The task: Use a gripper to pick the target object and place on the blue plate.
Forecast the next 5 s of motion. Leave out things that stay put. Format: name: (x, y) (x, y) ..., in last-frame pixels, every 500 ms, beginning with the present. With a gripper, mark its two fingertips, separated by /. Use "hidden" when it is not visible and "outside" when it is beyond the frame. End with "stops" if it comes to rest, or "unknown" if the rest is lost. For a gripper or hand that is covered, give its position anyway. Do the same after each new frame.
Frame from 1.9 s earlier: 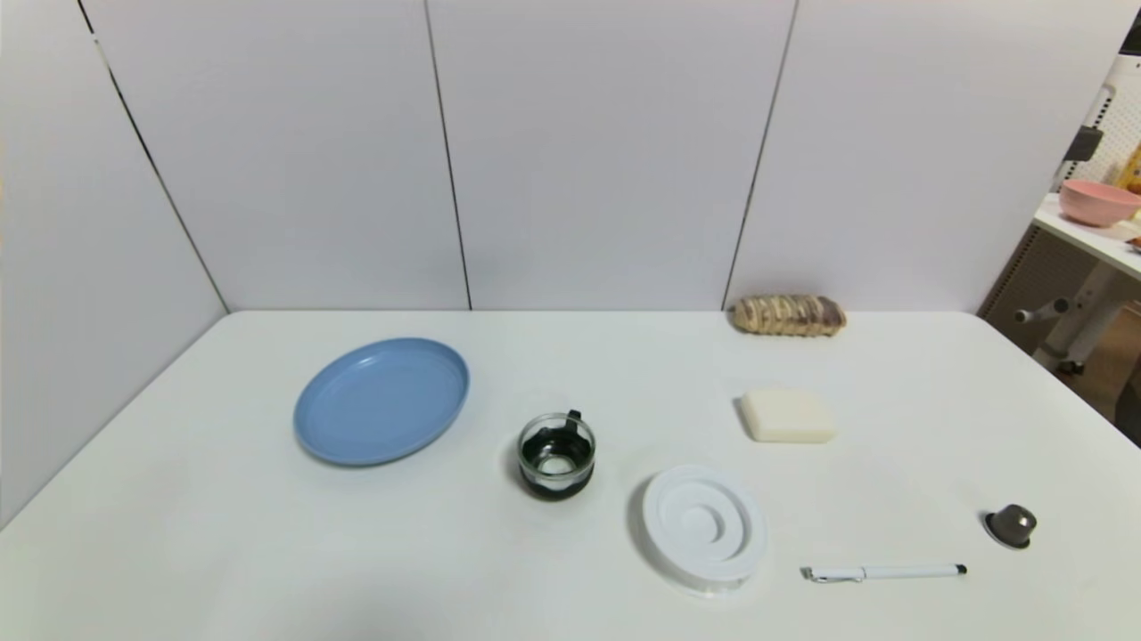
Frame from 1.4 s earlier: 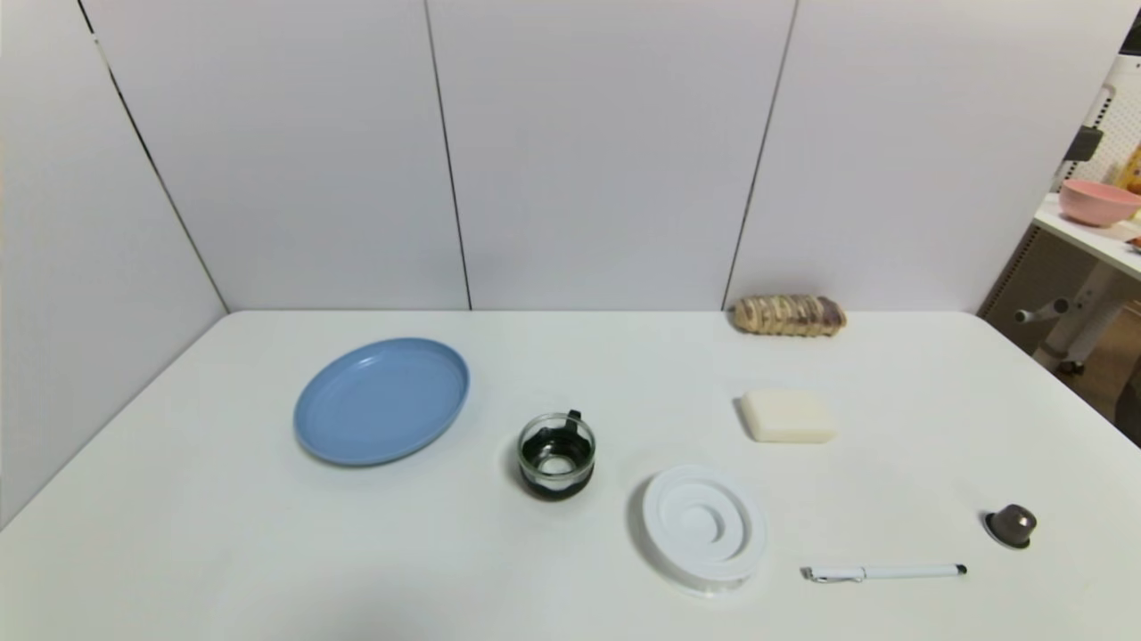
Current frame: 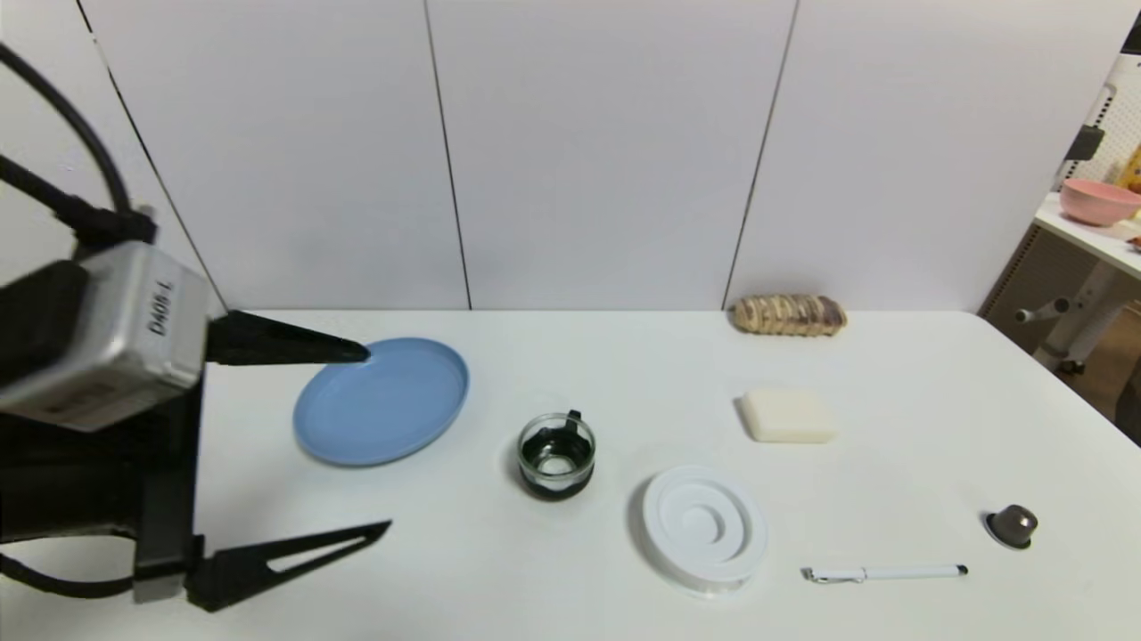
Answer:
robot's left gripper: (355, 339)/(375, 506) (560, 398)/(567, 582) (625, 397)/(643, 547) (675, 422)/(697, 553) (700, 441)/(724, 563) (700, 455)/(725, 575) (702, 471)/(726, 597) (713, 452)/(740, 574) (714, 456)/(741, 577) (713, 457)/(740, 577) (699, 479)/(724, 605)

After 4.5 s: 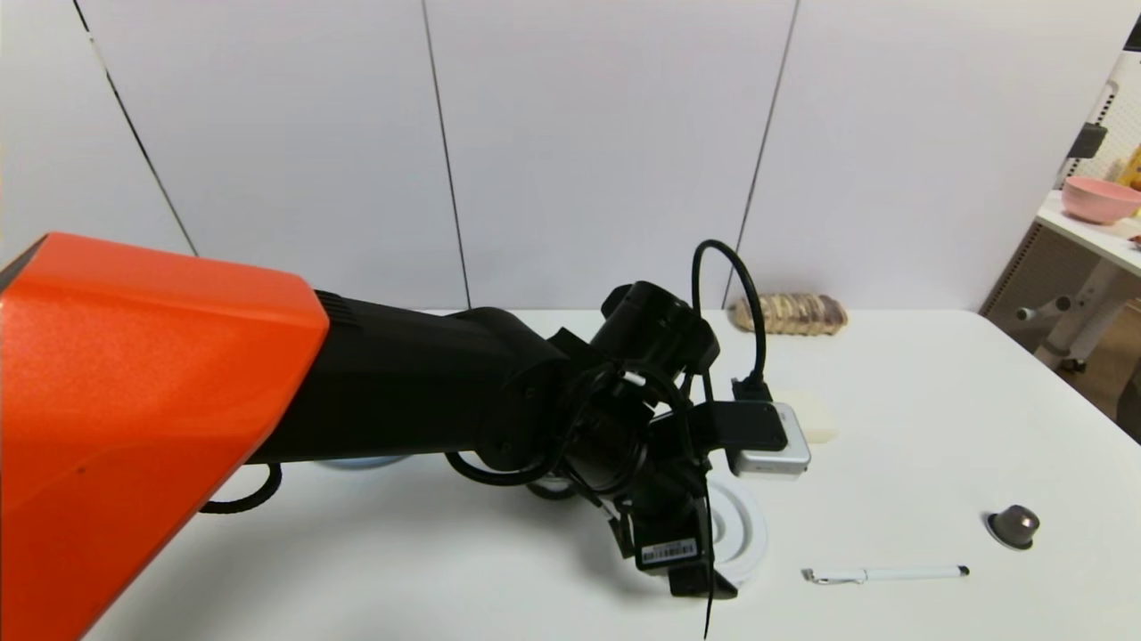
robot's left gripper: (713, 457)/(741, 577) (700, 477)/(724, 603) (699, 500)/(722, 632) (693, 493)/(720, 623) (704, 496)/(739, 631) (718, 510)/outside (718, 512)/outside (719, 512)/outside (714, 517)/outside (715, 520)/outside (726, 558)/(736, 599)

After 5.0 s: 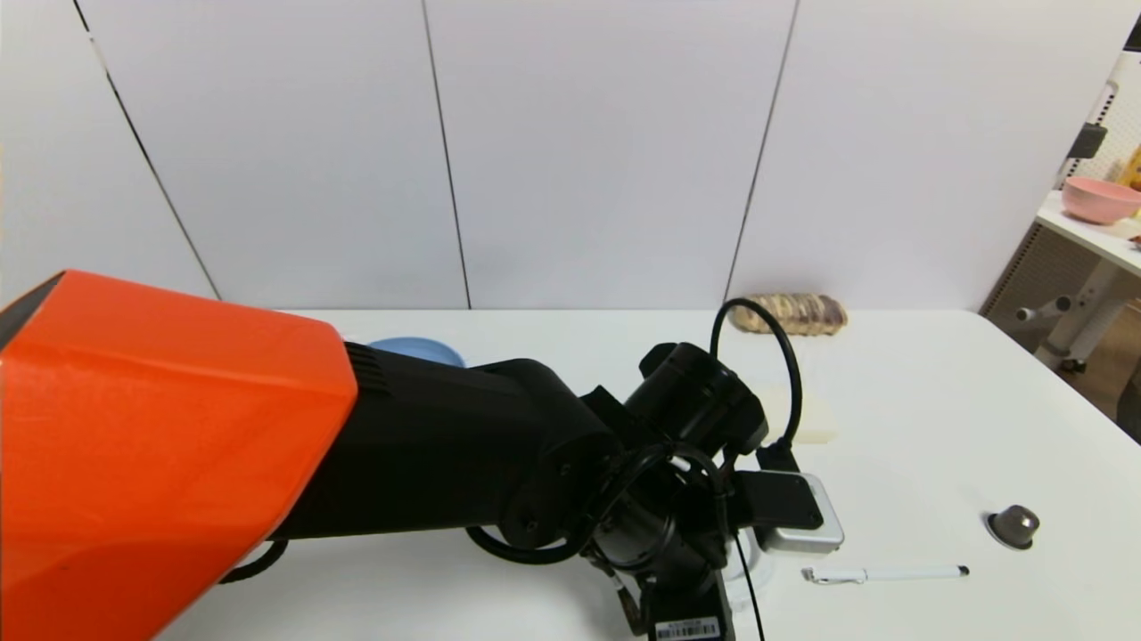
white plastic spool: (711, 541) (714, 541) (735, 511) (709, 355) (554, 273) (421, 321) (395, 369) (399, 384) stops
robot's left gripper: (726, 558)/(736, 599) (727, 558)/(736, 596) (745, 521)/(756, 558) (716, 359)/(729, 388) (547, 259)/(559, 278) (426, 317)/(437, 332) (396, 352)/(409, 369) (384, 349)/(414, 390) (294, 389)/(342, 457) (96, 555)/(195, 638) outside

